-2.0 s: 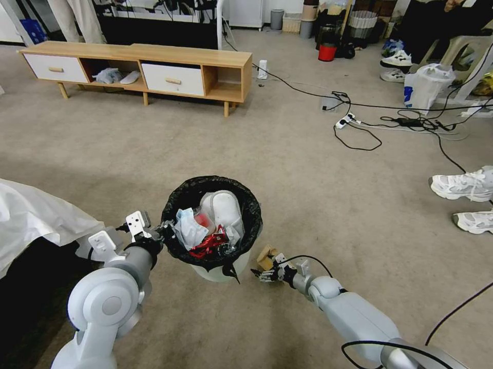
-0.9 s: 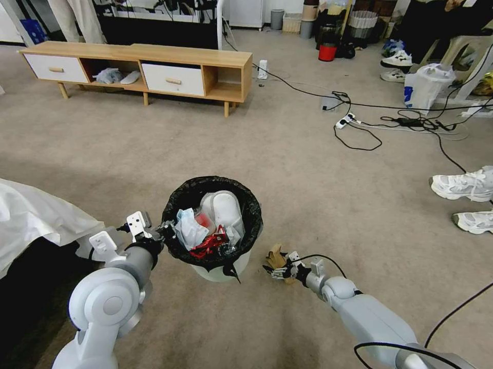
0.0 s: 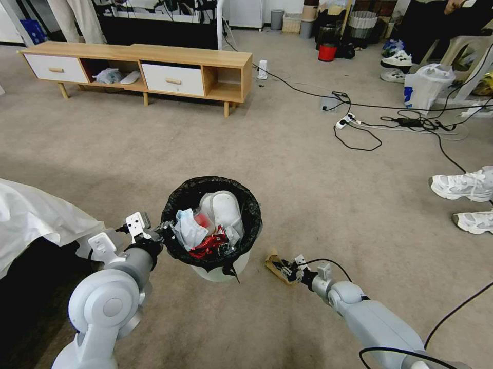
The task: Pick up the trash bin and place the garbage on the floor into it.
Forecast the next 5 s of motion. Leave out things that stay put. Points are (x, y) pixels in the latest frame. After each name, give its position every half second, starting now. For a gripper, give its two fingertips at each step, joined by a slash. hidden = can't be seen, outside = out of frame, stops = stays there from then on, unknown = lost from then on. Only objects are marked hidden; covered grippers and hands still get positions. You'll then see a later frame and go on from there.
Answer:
brown paper bag: (281, 268) (280, 258) (304, 238) (331, 203) (324, 131) (282, 100) (241, 141) (220, 181) (219, 191) (217, 201) (217, 208)
robot's left gripper: (172, 220)/(173, 219) (171, 219)/(173, 219) (173, 218)/(175, 218) (175, 217)/(176, 217) (176, 217)/(177, 217) (178, 219)/(179, 218) (180, 220)/(181, 219) stops
robot's right gripper: (277, 261)/(275, 263) (279, 249)/(279, 249) (303, 230)/(303, 230) (334, 193)/(333, 193) (327, 116)/(327, 117) (277, 99)/(277, 99) (243, 142)/(243, 142) (222, 180)/(222, 180) (220, 196)/(220, 196) (221, 207)/(221, 208) (214, 204)/(214, 204)

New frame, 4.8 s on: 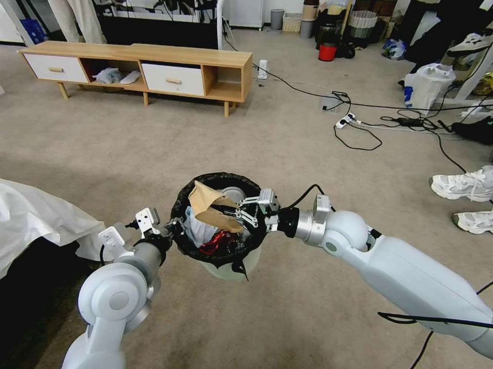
brown paper bag: (216, 207) (219, 210) (222, 214) (225, 216) (224, 216) (223, 217) (223, 218) (225, 214) (224, 211) (224, 211) (219, 207)
robot's left gripper: (181, 217)/(183, 216) (183, 218)/(184, 217) (182, 217)/(183, 216) (182, 217)/(183, 216) (181, 216)/(182, 215) (183, 215)/(185, 214) (183, 215)/(184, 215) (182, 215)/(183, 214) (182, 215)/(183, 215) (181, 215)/(182, 214) (173, 210)/(174, 209)
robot's right gripper: (215, 206)/(215, 206) (212, 204)/(212, 204) (215, 210)/(215, 211) (222, 214)/(222, 214) (223, 207)/(219, 216) (225, 210)/(213, 236) (229, 210)/(215, 238) (231, 197)/(216, 226) (237, 181)/(220, 212) (264, 159)/(245, 192) (315, 123)/(289, 147)

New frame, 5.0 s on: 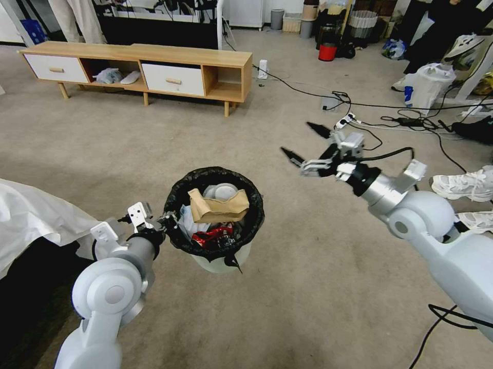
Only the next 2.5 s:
trash bin with black liner: (215, 218) (208, 213) stops
robot's left gripper: (173, 210)/(174, 209) (166, 205)/(167, 204) stops
robot's right gripper: (315, 123)/(289, 147) (392, 145)/(357, 157) (431, 177)/(389, 180) (428, 194)/(387, 193) (427, 195)/(387, 193) (424, 198)/(384, 196)

